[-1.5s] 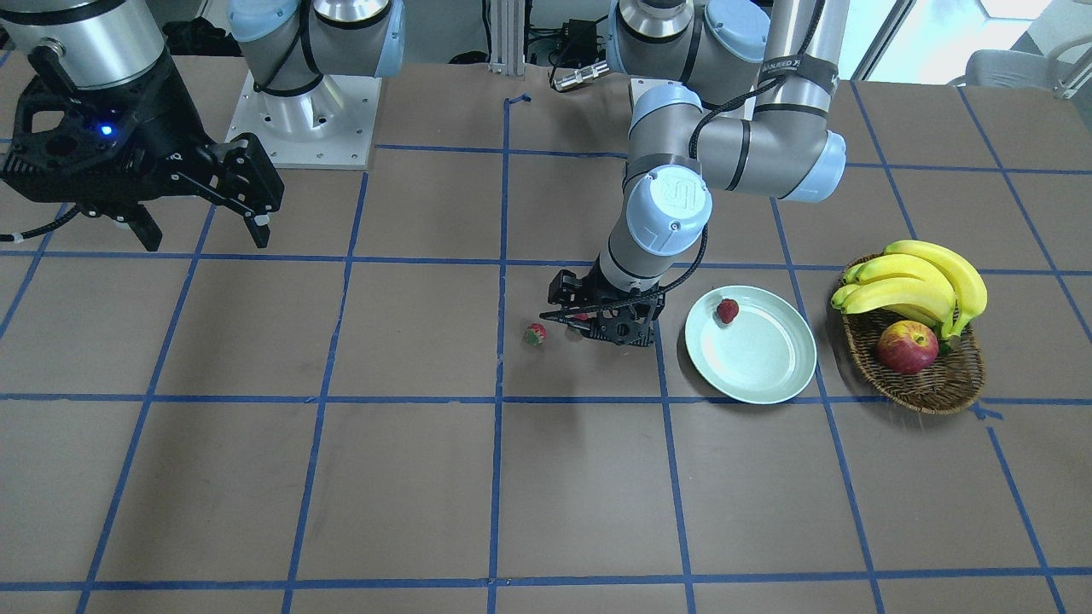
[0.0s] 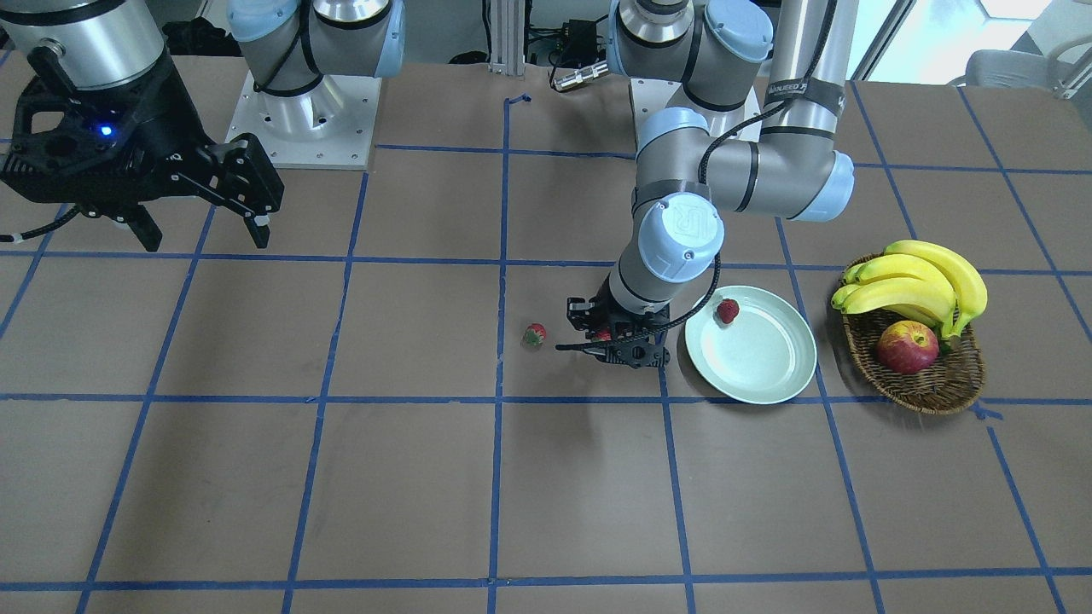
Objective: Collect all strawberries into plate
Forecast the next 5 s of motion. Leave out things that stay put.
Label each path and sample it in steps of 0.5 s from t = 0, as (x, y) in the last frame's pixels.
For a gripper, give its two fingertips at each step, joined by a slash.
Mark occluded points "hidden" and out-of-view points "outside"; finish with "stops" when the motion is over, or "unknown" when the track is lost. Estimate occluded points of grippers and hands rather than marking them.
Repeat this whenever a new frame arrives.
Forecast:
red strawberry: (601, 336) (684, 341) (768, 345) hidden hidden hidden (792, 346) (792, 346) (792, 346) (792, 346) hidden
robot's left gripper: (611, 335)/(591, 333) (720, 345)/(699, 346) (788, 340)/(768, 341) (797, 335)/(767, 337) (812, 340)/(751, 344) (710, 342)/(647, 345) (603, 332)/(543, 330) (573, 332)/(518, 325) (551, 335)/(521, 332) (558, 338)/(539, 336) (662, 344)/(641, 345)

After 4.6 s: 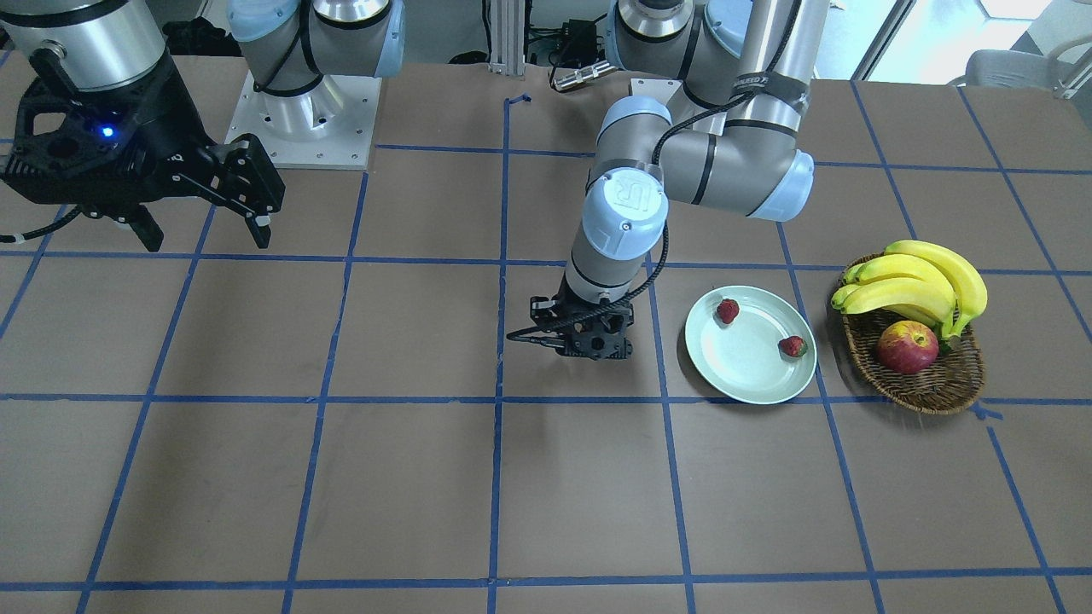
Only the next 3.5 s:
red strawberry: hidden hidden hidden (752, 346) (744, 370) (740, 385) stops
robot's left gripper: (578, 340)/(558, 339) (698, 345)/(677, 346) (758, 339)/(738, 339) (763, 336)/(743, 337) (793, 340)/(739, 342) (823, 319)/(754, 321) (807, 255)/(728, 252) (792, 231)/(710, 226)

